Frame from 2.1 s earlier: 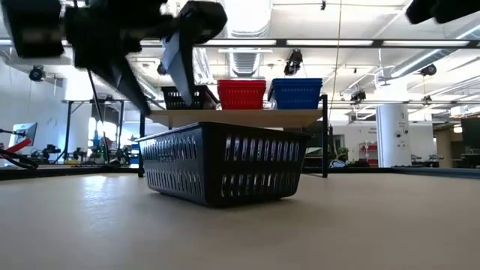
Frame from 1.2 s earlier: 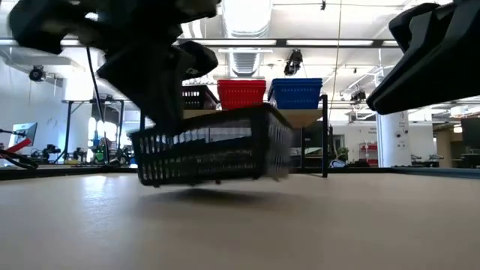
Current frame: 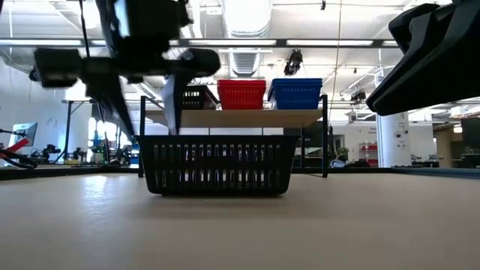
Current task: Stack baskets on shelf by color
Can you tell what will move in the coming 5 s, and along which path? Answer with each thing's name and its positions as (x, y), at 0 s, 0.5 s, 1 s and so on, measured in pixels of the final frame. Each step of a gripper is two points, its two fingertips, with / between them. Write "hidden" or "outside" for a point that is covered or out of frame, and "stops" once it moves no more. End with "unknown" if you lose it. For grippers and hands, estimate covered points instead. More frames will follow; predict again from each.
black slotted plastic basket: (217, 165) (246, 165) (253, 165) (253, 165) (252, 163) (240, 138) (202, 65) (187, 52) (185, 81) (185, 88) (185, 92)
robot's left gripper: (171, 136)/(136, 142) (178, 133)/(175, 134) (174, 112)/(172, 112) (171, 118)/(168, 119) (189, 136)/(162, 147) (185, 157)/(184, 157) (171, 41)/(171, 41) (179, 50)/(179, 50) (176, 78)/(176, 78) (178, 76)/(177, 75) (182, 63)/(179, 61)
robot's right gripper: (357, 141)/(354, 138) (357, 142)/(354, 139) (357, 142)/(354, 139) (357, 142)/(354, 139) (357, 141)/(354, 139) (357, 142)/(354, 139) (357, 143)/(354, 140) (350, 135)/(348, 132) stops

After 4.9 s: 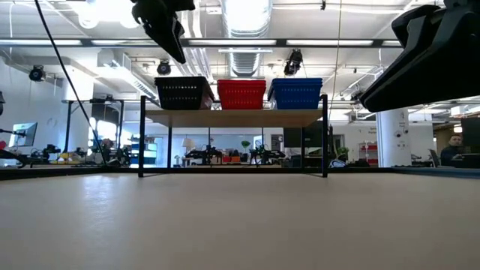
robot's left gripper: (182, 62)/(179, 61) (185, 80)/(183, 81) (190, 85)/(188, 87) (189, 84)/(188, 87) (178, 55)/(177, 55) (169, 65)/(169, 60) (135, 60)/(135, 60) (116, 55)/(116, 55) (116, 54)/(116, 54) (121, 61)/(121, 61) (122, 67)/(122, 67)
robot's right gripper: (350, 136)/(348, 133) (350, 136)/(348, 134) (350, 136)/(348, 134) (350, 137)/(348, 134) (365, 147)/(363, 143) (357, 138)/(356, 138) (363, 92)/(363, 92) (379, 91)/(379, 91) (382, 90)/(382, 90) (385, 85)/(385, 85) (370, 102)/(370, 102)

